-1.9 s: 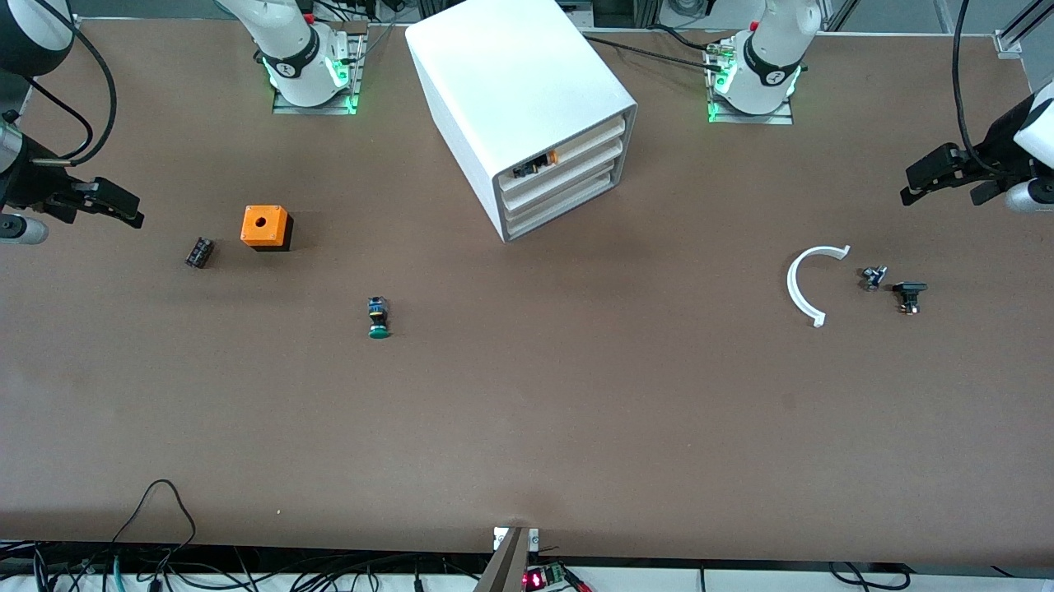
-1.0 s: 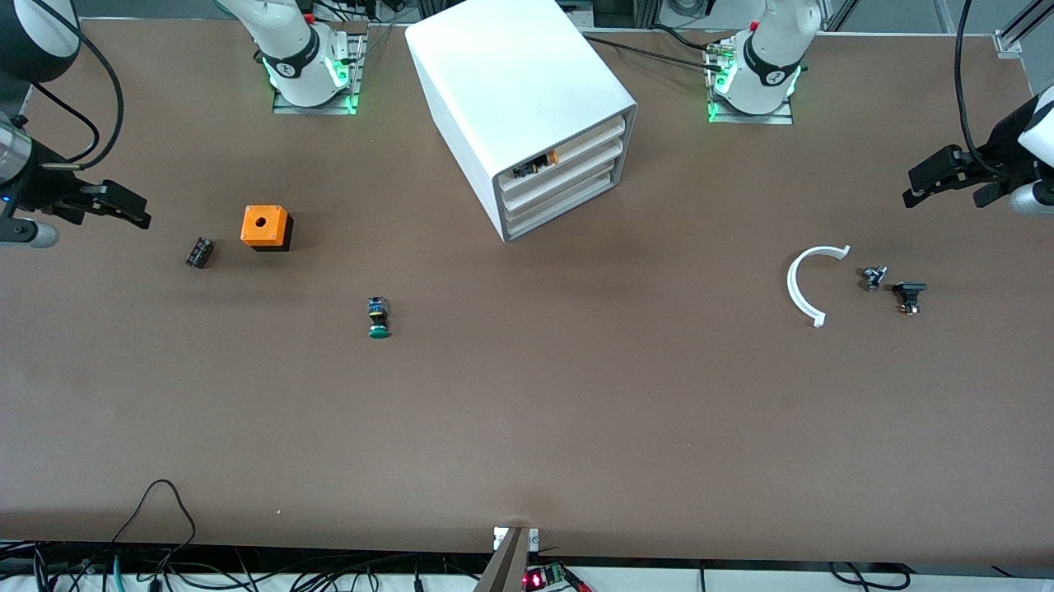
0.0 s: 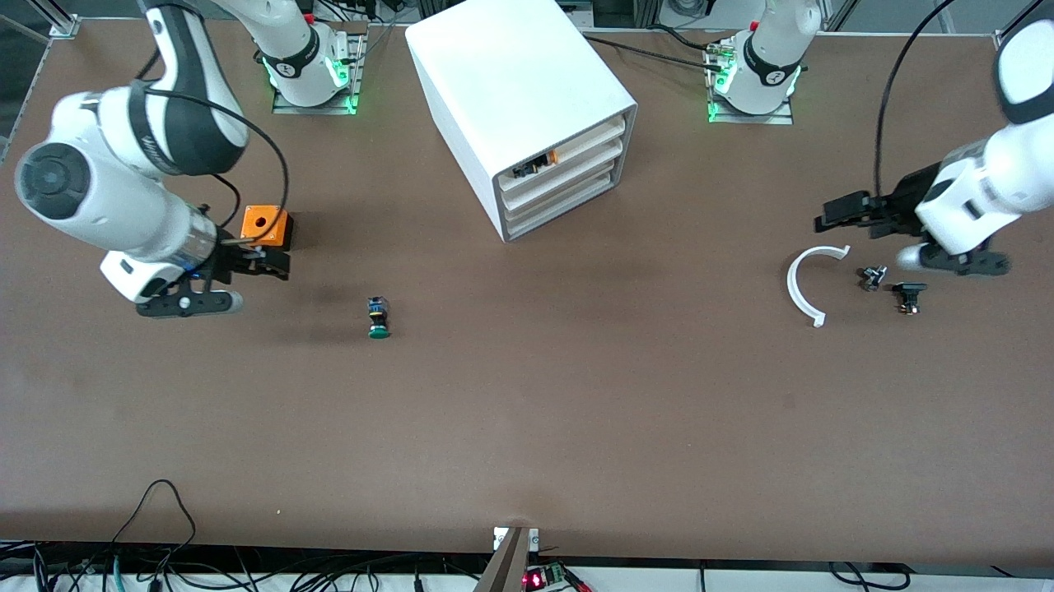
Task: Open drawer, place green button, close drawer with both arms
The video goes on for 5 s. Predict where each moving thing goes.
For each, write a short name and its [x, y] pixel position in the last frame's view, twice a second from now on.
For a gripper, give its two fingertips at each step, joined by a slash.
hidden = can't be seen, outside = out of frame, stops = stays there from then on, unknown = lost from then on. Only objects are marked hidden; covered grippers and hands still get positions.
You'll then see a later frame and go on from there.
green push button: [379, 317] [379, 317] [379, 317] [379, 317] [379, 317] [379, 317] [371, 320] [361, 326] [430, 318] [520, 274] [540, 260]
white drawer: [540, 159] [540, 159] [540, 159] [540, 159] [540, 159] [540, 159] [558, 183] [586, 222] stops
robot's left gripper: [819, 226]/[870, 232] [737, 241]/[778, 247] [668, 229]/[693, 236] [614, 207]/[632, 217] [580, 189]/[600, 197] [567, 183]/[574, 186] [568, 184]/[574, 187] [622, 246]/[628, 249] [652, 269]/[671, 279] [767, 298]/[794, 314] [880, 217]/[932, 242]
robot's right gripper: [228, 278]/[281, 275] [289, 296]/[338, 293] [334, 307]/[380, 301] [345, 314]/[389, 307] [351, 317]/[394, 310] [364, 313]/[385, 310] [371, 319]/[387, 316] [351, 329]/[368, 326] [415, 314]/[430, 302] [512, 277]/[518, 259] [565, 247]/[563, 231]

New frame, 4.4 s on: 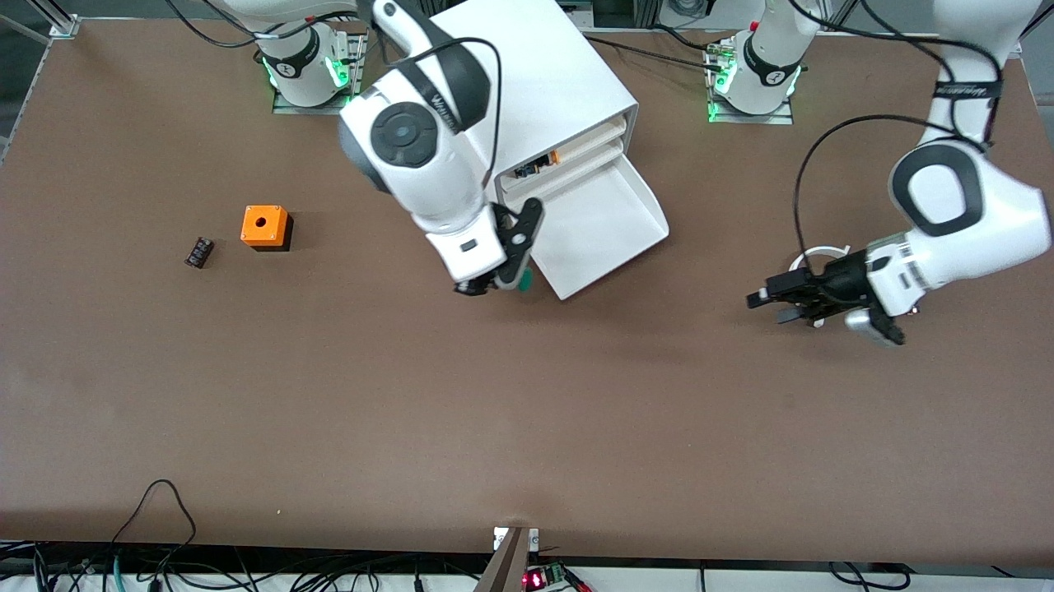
green push button: [516, 276] [536, 262] [557, 248] [575, 237] [575, 237] [575, 237] [575, 237] [575, 237] [575, 237] [575, 237] [557, 214]
white drawer: [586, 224] [586, 224] [586, 224] [586, 224] [586, 224] [586, 224] [586, 224] [586, 224] [586, 224] [586, 224] [566, 196]
robot's left gripper: [749, 304]/[775, 318] [863, 230]/[912, 255] [895, 210]/[956, 225] [881, 213]/[944, 220] [880, 212]/[944, 218] [876, 215]/[940, 221] [771, 255]/[826, 249] [683, 300]/[726, 284] [644, 301]/[681, 282] [618, 280]/[656, 263] [587, 251]/[626, 239]
robot's right gripper: [493, 285]/[501, 268] [563, 250]/[562, 234] [566, 239]/[561, 224] [571, 245]/[566, 222] [576, 255]/[570, 213] [496, 312]/[511, 261] [360, 336]/[409, 296] [234, 305]/[296, 299] [125, 280]/[188, 289] [113, 268]/[177, 280] [65, 263]/[131, 273]

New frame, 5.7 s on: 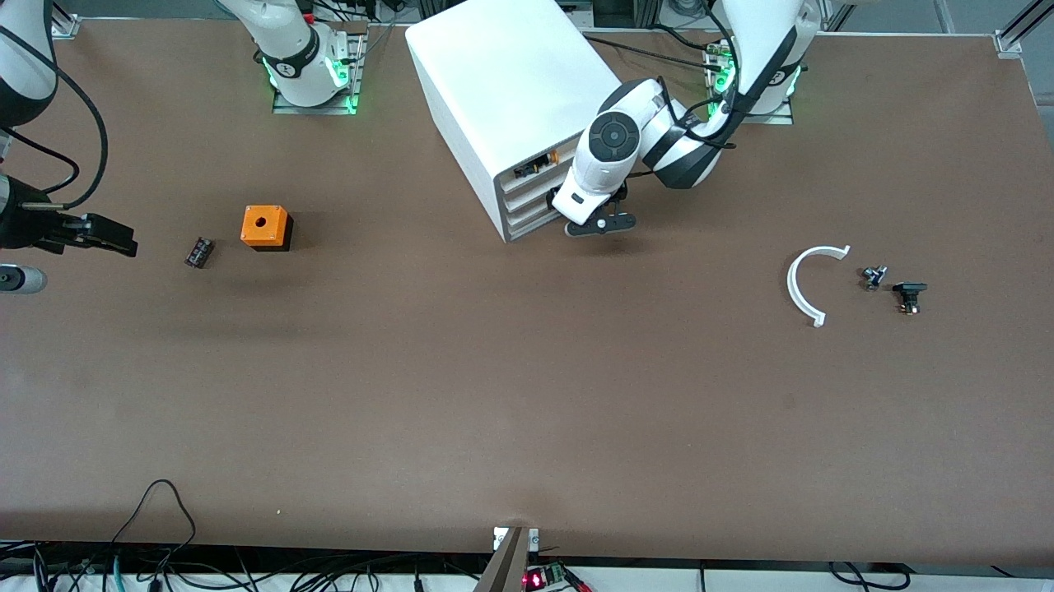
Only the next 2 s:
robot's left gripper: [560, 207]/[601, 202] [607, 263]/[649, 249] [726, 277]/[778, 269] [866, 224]/[932, 230] [899, 212]/[967, 220]
robot's right gripper: [65, 247]/[132, 250] [70, 239]/[134, 243] [71, 219]/[134, 224] [76, 212]/[138, 217] [76, 211]/[137, 216]

